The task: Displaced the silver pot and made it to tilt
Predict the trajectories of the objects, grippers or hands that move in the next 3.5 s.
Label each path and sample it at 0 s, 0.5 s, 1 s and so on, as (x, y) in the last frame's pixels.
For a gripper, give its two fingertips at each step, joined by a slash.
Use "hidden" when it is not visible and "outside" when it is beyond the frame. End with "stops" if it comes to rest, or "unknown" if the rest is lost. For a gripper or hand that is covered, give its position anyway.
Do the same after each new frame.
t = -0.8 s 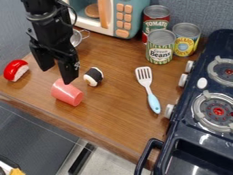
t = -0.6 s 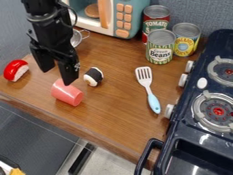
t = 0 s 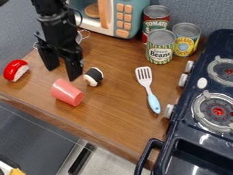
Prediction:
silver colander pot: (62, 42) (62, 42) (62, 42) (62, 42) (59, 45) (58, 53) (61, 53) (64, 51)
black robot gripper: (53, 68)/(74, 79) (47, 57)/(69, 64) (52, 52)/(72, 58) (56, 48)/(75, 54) (57, 54)/(74, 63) (51, 55)/(70, 64) (50, 49)/(67, 58) (41, 43)/(59, 52)

